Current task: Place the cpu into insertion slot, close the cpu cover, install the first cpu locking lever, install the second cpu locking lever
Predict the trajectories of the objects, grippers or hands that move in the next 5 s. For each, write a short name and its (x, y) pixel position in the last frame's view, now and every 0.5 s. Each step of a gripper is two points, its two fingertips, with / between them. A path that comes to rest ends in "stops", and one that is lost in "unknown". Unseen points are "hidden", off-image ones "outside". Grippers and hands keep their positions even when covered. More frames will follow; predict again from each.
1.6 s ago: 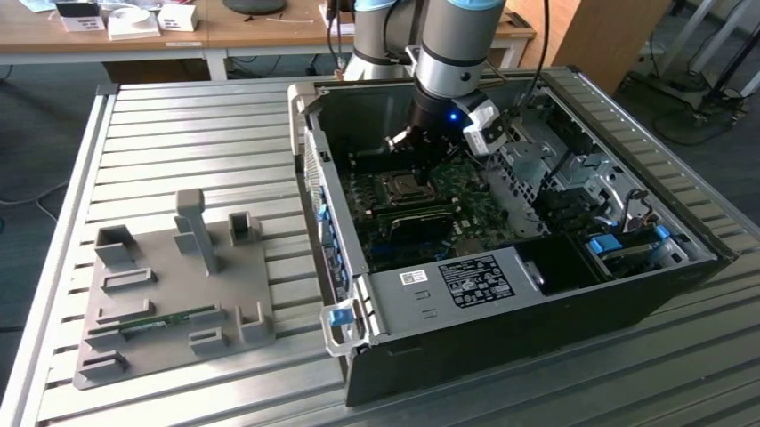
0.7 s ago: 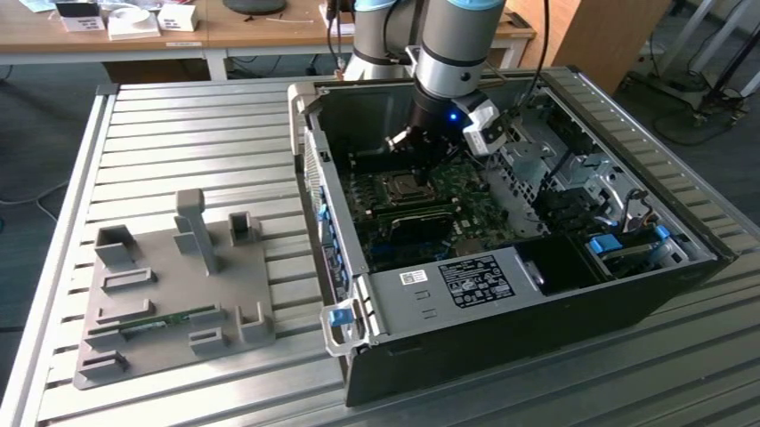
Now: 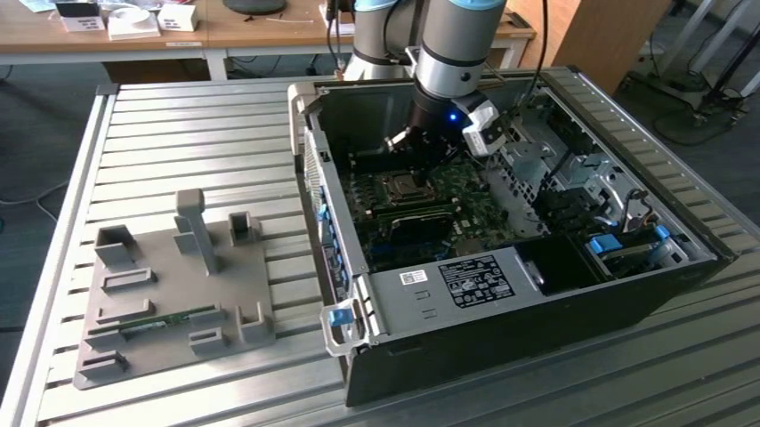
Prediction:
gripper: (421, 181)/(421, 181) (421, 181)/(421, 181) (420, 182)/(420, 182) (417, 182)/(417, 182) (415, 183)/(414, 184) (414, 184)/(413, 184) (411, 185)/(411, 185) (409, 186)/(409, 186) stops

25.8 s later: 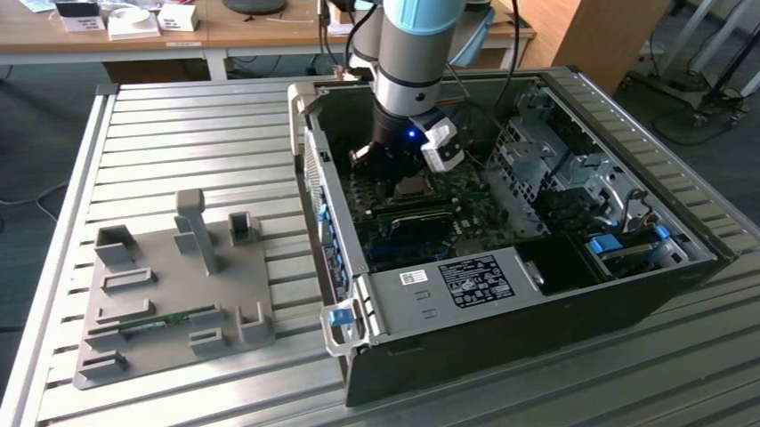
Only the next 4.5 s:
gripper: (391, 192)/(390, 192) (391, 191)/(391, 191) (396, 190)/(396, 190) (404, 188)/(404, 188) (412, 186)/(411, 186) (413, 182)/(412, 183) stops

